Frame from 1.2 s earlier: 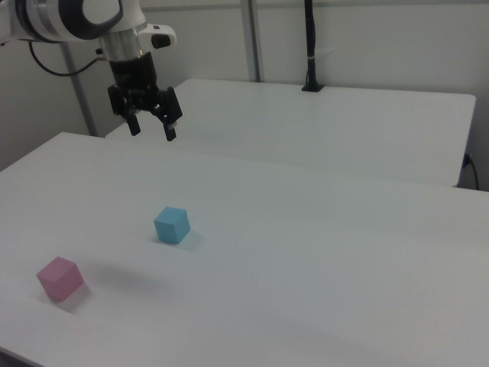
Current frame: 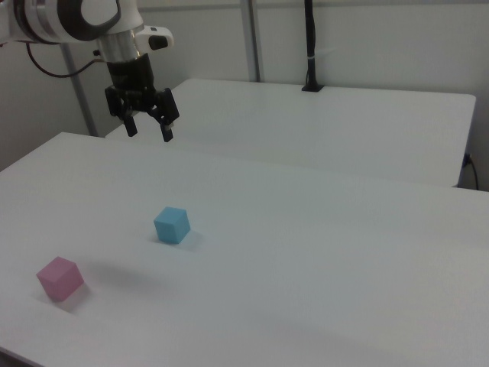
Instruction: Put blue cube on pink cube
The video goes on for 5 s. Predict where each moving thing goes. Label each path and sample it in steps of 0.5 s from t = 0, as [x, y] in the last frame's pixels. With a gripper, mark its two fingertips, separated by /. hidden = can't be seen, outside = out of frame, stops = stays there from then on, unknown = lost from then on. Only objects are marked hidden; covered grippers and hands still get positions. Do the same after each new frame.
blue cube: [172, 226] [172, 226] [172, 226] [172, 226] [172, 226] [170, 213] [166, 193] [145, 182] [115, 176] [84, 171] [68, 199]
gripper: [169, 140]/[137, 136] [165, 146]/[134, 142] [165, 176]/[135, 171] [179, 211]/[150, 206] [186, 222]/[157, 217] [189, 229]/[163, 224] [185, 221]/[167, 218] [170, 154]/[151, 151] [157, 152]/[138, 149] [99, 175]/[79, 172] [47, 209]/[29, 205]

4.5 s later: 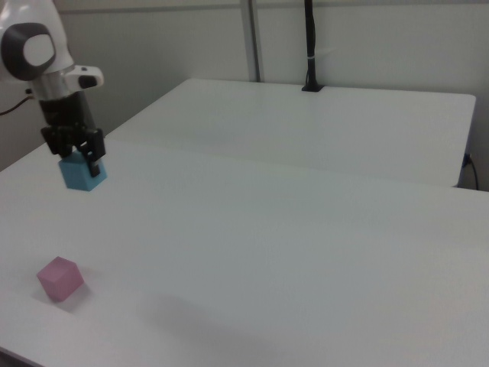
blue cube: [83, 171] [68, 200] [53, 229] [43, 254] [52, 256] stops
gripper: [97, 176]/[77, 173] [46, 211]/[28, 207] [49, 252]/[31, 247] [56, 258]/[39, 252] [68, 260]/[52, 255] [67, 261]/[52, 256] [67, 263]/[50, 257] [62, 239]/[38, 232] [47, 148]/[19, 144] [130, 132]/[96, 130] [166, 146]/[132, 143]

